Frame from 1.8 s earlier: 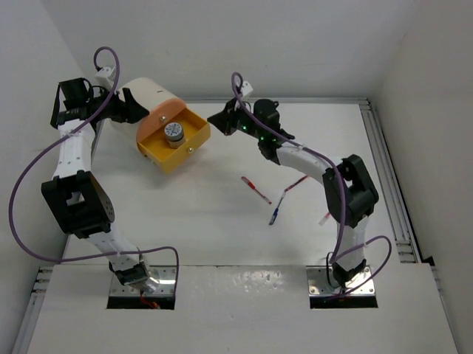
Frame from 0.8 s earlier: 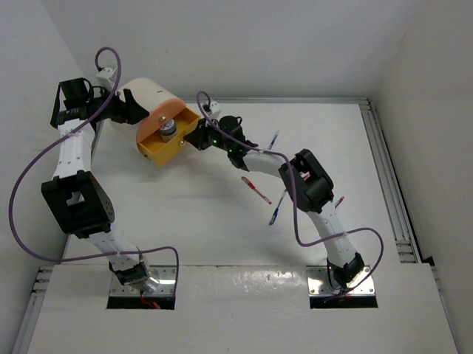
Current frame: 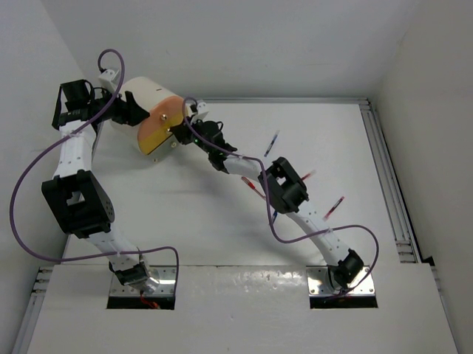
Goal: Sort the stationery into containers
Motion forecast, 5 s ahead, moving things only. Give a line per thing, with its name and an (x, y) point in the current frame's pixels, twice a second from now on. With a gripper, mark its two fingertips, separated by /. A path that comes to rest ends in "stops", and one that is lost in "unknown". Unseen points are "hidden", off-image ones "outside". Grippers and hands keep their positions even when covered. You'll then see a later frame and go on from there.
orange drawer: (157, 114) (157, 114) (157, 114) (157, 114) (157, 114) (160, 115) (165, 118) (169, 120) (169, 120) (169, 120) (172, 123)
robot's right gripper: (172, 127)/(173, 127) (172, 136)/(178, 133) (163, 117)/(170, 114) (164, 118)/(170, 115) (164, 114)/(167, 113) (167, 117)/(169, 116) (177, 123)/(180, 121) (181, 124)/(183, 123) (181, 124)/(183, 123) (182, 124)/(184, 123) (189, 126)/(191, 124)

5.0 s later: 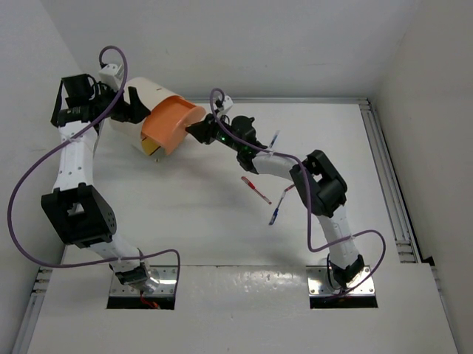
red pen with red grip: (256, 190) (256, 190) (256, 190) (256, 190) (256, 190) (256, 190) (256, 190) (256, 191) (237, 176) hidden hidden
robot's left gripper: (131, 106)/(149, 111) (133, 109)/(150, 113) (132, 108)/(150, 112) (132, 109)/(150, 112) (132, 104)/(149, 108) (130, 109)/(148, 114) (134, 124)/(152, 128) (133, 123)/(151, 128) (154, 133)/(167, 142) (185, 166)/(191, 175) (192, 174)/(197, 181)
robot's right gripper: (189, 126)/(192, 125) (190, 127)/(198, 123) (187, 125)/(194, 121) (185, 130)/(193, 125) (207, 136)/(217, 128) (251, 168)/(253, 166) (256, 190)/(259, 186) (259, 192)/(260, 191) (251, 177)/(251, 177) (226, 178)/(226, 178) (217, 173)/(217, 173)

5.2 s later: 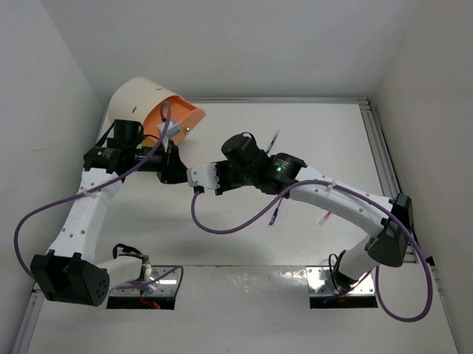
red pen with red grip: hidden (186, 152) (157, 112) (168, 122) hidden hidden hidden hidden hidden hidden hidden
blue pen with blue grip: (277, 208) (277, 208) (277, 208) (277, 208) (277, 208) (277, 208) (277, 208) (277, 208) (250, 164) (217, 116) (197, 117)
robot's left gripper: (193, 176)/(195, 178) (182, 153)/(183, 154) (146, 119)/(148, 119) (151, 118)/(154, 118) (139, 97)/(158, 101) (122, 101)/(146, 107) (124, 113)/(148, 119) (119, 114)/(143, 119) (122, 114)/(146, 120) (163, 126)/(177, 135) (179, 127)/(191, 137)
robot's right gripper: (216, 174)/(216, 174) (210, 173)/(214, 145) (239, 152)/(252, 132) (258, 151)/(270, 139) (273, 158)/(279, 154) (277, 211)/(290, 207) (272, 198)/(283, 199) (276, 199)/(280, 200) (254, 189)/(254, 189) (220, 96)/(220, 96) (199, 106)/(199, 106)

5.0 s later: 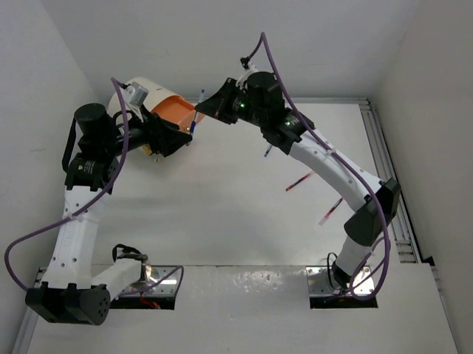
blue pen with blue grip: (196, 117) (188, 112) (179, 109) (170, 111) (173, 126) hidden hidden hidden hidden hidden hidden
red pen with clear cap: (301, 181) (301, 181) (301, 181) (301, 181) (301, 181) (301, 181) (300, 180) (299, 179) (263, 176) (233, 189) (222, 184)
robot's left gripper: (179, 126)/(191, 136) (183, 130)/(185, 131) (165, 107)/(167, 108) (157, 121)/(160, 122) (149, 110)/(163, 116) (137, 99)/(155, 105) (139, 104)/(157, 110) (137, 105)/(155, 112) (156, 127)/(169, 133) (197, 161)/(203, 170) (206, 184)/(211, 195)
robot's right gripper: (198, 107)/(198, 107) (192, 105)/(192, 105) (227, 122)/(237, 126) (270, 150)/(278, 154) (283, 166)/(290, 169) (299, 176)/(308, 179) (299, 180)/(307, 182) (300, 178)/(300, 178) (265, 167)/(265, 167) (233, 188)/(233, 188) (219, 184)/(219, 184)

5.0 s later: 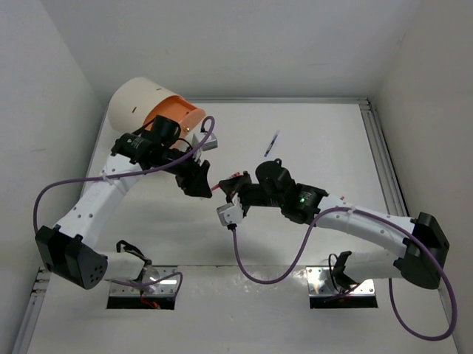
red pen with clear cap: (222, 184) (214, 176) (167, 102) (166, 108) (166, 119) (167, 121) stops
pink pen with clear cap: (332, 210) (332, 210) (332, 210) (332, 210) (332, 210) (332, 210) (324, 195) (258, 140) (210, 125) (196, 125) (183, 121)
robot's left gripper: (206, 184)/(211, 195) (203, 182)/(204, 184) (157, 113)/(160, 114) (158, 119)/(164, 122) (152, 104)/(168, 110) (147, 109)/(164, 117) (149, 113)/(166, 120) (194, 145)/(202, 153) (205, 146)/(210, 155) (205, 145)/(206, 147) (165, 100)/(168, 102)
robot's right gripper: (219, 184)/(219, 184) (221, 185)/(218, 166) (280, 140)/(294, 130) (322, 180)/(334, 184) (333, 196)/(343, 202) (330, 211)/(335, 214) (325, 203)/(325, 203) (251, 125)/(251, 125) (206, 135)/(206, 135) (199, 125)/(199, 125) (243, 113)/(256, 115)

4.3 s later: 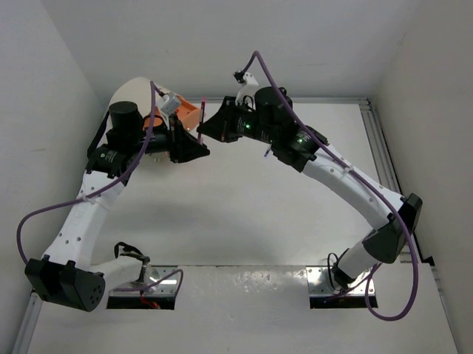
pink pen with clear cap: (201, 126) (189, 123) (176, 119) (170, 123) (171, 127) (171, 127) (171, 127) (171, 127) (171, 127) hidden hidden
blue pen with clear cap: (272, 143) (272, 143) (272, 143) (272, 143) (272, 143) (272, 143) (272, 143) (272, 143) (272, 144) (259, 157) (239, 177)
robot's left gripper: (206, 147)/(209, 151) (182, 107)/(185, 109) (158, 127)/(160, 128) (155, 129)/(162, 133) (138, 93)/(155, 103) (126, 102)/(149, 112) (124, 110)/(146, 119) (123, 111)/(145, 120) (123, 112)/(145, 121) (125, 107)/(147, 116) (170, 130)/(180, 143)
robot's right gripper: (199, 127)/(199, 127) (214, 115)/(226, 116) (251, 121)/(264, 122) (250, 129)/(263, 129) (256, 131)/(270, 133) (268, 146)/(280, 148) (268, 143)/(276, 144) (271, 146)/(275, 147) (273, 148)/(273, 148) (268, 143)/(268, 143) (247, 165)/(247, 165)

